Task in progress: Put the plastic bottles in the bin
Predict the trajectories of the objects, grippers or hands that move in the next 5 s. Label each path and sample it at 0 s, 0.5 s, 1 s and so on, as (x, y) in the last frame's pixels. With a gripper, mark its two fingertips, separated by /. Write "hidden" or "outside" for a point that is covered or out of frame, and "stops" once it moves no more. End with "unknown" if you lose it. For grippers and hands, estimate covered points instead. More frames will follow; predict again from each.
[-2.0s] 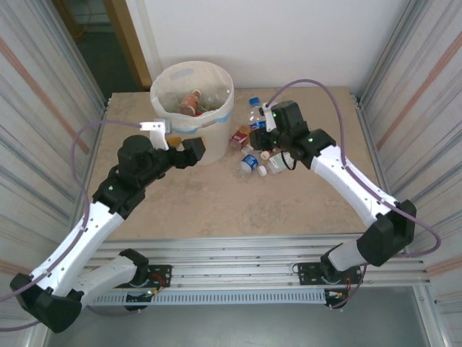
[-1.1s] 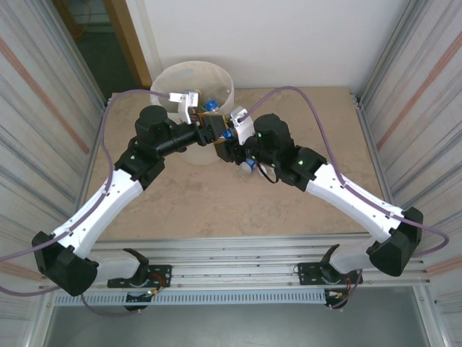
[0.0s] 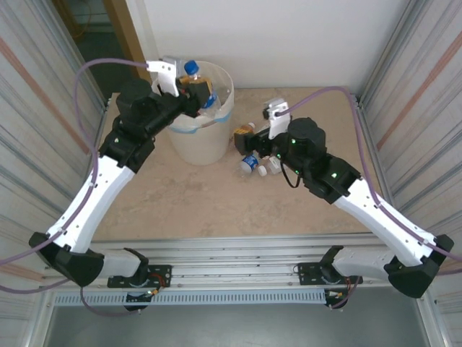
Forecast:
square clear bottle with white cap: (279, 163) (279, 163) (279, 163) (279, 163) (279, 163) (279, 163) (279, 163) (279, 163) (279, 163) (284, 165) (288, 168)
robot's left gripper: (199, 78)/(208, 81) (196, 64)/(205, 68) (199, 75)/(207, 79) (199, 79)/(211, 84) (202, 89)/(216, 92) (192, 83)/(213, 85) (173, 102)/(200, 107) (163, 134)/(190, 136) (164, 141)/(189, 141) stops
robot's right gripper: (239, 129)/(267, 116) (293, 128)/(320, 136) (305, 145)/(329, 156) (296, 158)/(319, 171) (294, 158)/(316, 170) (287, 161)/(309, 173) (277, 156)/(297, 169) (276, 154)/(295, 167) (276, 155)/(295, 168) (281, 156)/(298, 169) (287, 159)/(304, 174)

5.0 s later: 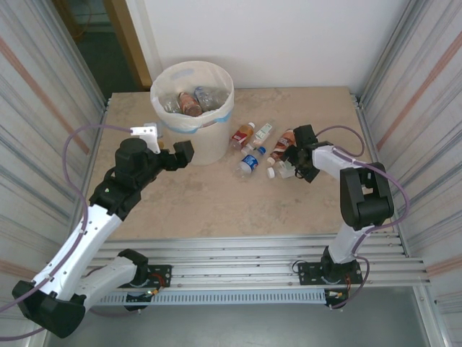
square clear bottle with white cap: (288, 168) (284, 169) (287, 172) (288, 169) (283, 157) (273, 145) (259, 136) (253, 133) (245, 126) (237, 119) (191, 71)
robot's left gripper: (164, 143)/(189, 143) (163, 144)/(188, 143) (162, 146)/(187, 144) (159, 147)/(184, 143) (176, 149)/(197, 149) (228, 161)/(245, 166) (245, 156)/(259, 161) (250, 157)/(257, 159) (248, 156)/(255, 158) (229, 143)/(237, 146) (183, 101)/(193, 103)
robot's right gripper: (286, 160)/(304, 174) (279, 161)/(297, 174) (280, 164)/(297, 176) (284, 168)/(296, 177) (285, 154)/(298, 163) (265, 131)/(278, 139) (251, 128)/(264, 135) (249, 125)/(262, 132) (247, 122)/(267, 131) (263, 110)/(286, 118) (297, 112)/(320, 125)

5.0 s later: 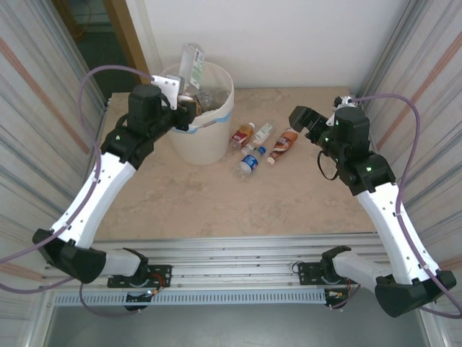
square clear bottle with white cap: (191, 71) (185, 75) (184, 78) (184, 84) stops
robot's left gripper: (183, 101)/(193, 103) (174, 98)/(183, 101) (168, 100)/(178, 105) (163, 98)/(178, 105) (169, 98)/(186, 106) (163, 97)/(187, 104) (159, 128)/(187, 129) (163, 140)/(187, 137) (164, 142)/(188, 139) stops
robot's right gripper: (297, 112)/(320, 125) (298, 118)/(321, 131) (298, 119)/(321, 133) (297, 120)/(320, 133) (293, 127)/(316, 140) (286, 134)/(310, 145) (279, 144)/(299, 153) (276, 151)/(294, 158) (271, 150)/(287, 156) (274, 155)/(286, 159) (277, 158)/(285, 161)

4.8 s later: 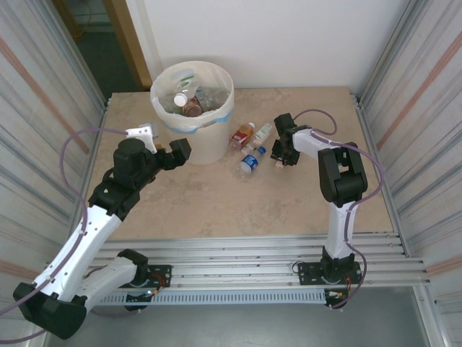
brown coffee bottle: (284, 147) (282, 139) (268, 135) (248, 134) (227, 133) (220, 119) (215, 108) (211, 100) (208, 93) (204, 103) (203, 108)
robot's left gripper: (162, 145)/(186, 141) (163, 145)/(186, 141) (184, 142)/(206, 143) (220, 134)/(240, 141) (227, 131)/(240, 136) (228, 129)/(237, 132) (205, 83)/(218, 86) (198, 75)/(210, 77) (195, 85)/(210, 89) (191, 82)/(212, 87) (197, 88)/(205, 90)
robot's right gripper: (276, 158)/(285, 161) (278, 159)/(286, 161) (259, 143)/(268, 143) (237, 145)/(245, 142) (224, 154)/(231, 148) (219, 156)/(234, 145) (235, 147)/(261, 134) (257, 139)/(285, 134) (267, 137)/(294, 135) (268, 137)/(295, 136) (270, 138)/(297, 138)

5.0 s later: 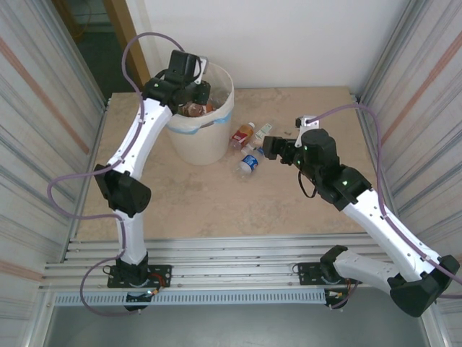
water bottle with blue label: (249, 163) (249, 163) (249, 163) (249, 163) (250, 163) (253, 165) (260, 164) (267, 158) (260, 150) (254, 143) (245, 131)
robot's left gripper: (198, 89)/(205, 91) (196, 99)/(201, 101) (180, 85)/(196, 88) (158, 128)/(187, 130) (152, 141)/(180, 139) (154, 142)/(181, 139) (154, 142)/(181, 140) (174, 139)/(199, 139) (225, 118)/(243, 124) (249, 118)/(255, 121) (246, 116)/(251, 118)
robot's right gripper: (270, 138)/(297, 138) (271, 137)/(298, 139) (269, 140)/(295, 147) (249, 154)/(272, 162) (239, 161)/(262, 169) (245, 164)/(262, 170) (253, 171)/(265, 175) (258, 152)/(270, 154) (248, 141)/(260, 138) (240, 147)/(251, 141) (236, 147)/(256, 137)

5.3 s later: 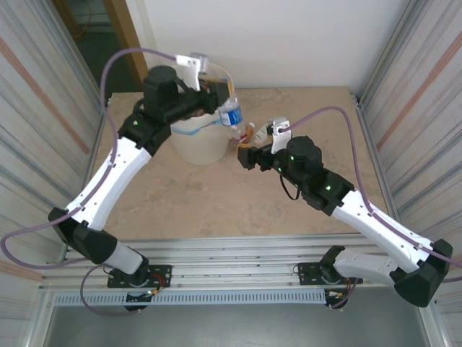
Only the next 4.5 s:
water bottle with blue label: (230, 111) (204, 86) (194, 90) (194, 98) (197, 102) stops
robot's left gripper: (223, 83)/(230, 85) (194, 50)/(202, 52) (191, 65)/(198, 67) (192, 71)/(206, 75) (196, 69)/(205, 72) (203, 87)/(208, 89) (192, 77)/(205, 80) (175, 94)/(198, 99) (162, 116)/(189, 119) (159, 122)/(185, 124)
robot's right gripper: (241, 144)/(267, 134) (260, 142)/(288, 138) (266, 139)/(294, 139) (267, 139)/(295, 139) (267, 139)/(295, 139) (271, 136)/(298, 140) (271, 128)/(295, 137) (261, 126)/(283, 134) (256, 122)/(277, 131) (262, 129)/(279, 136)

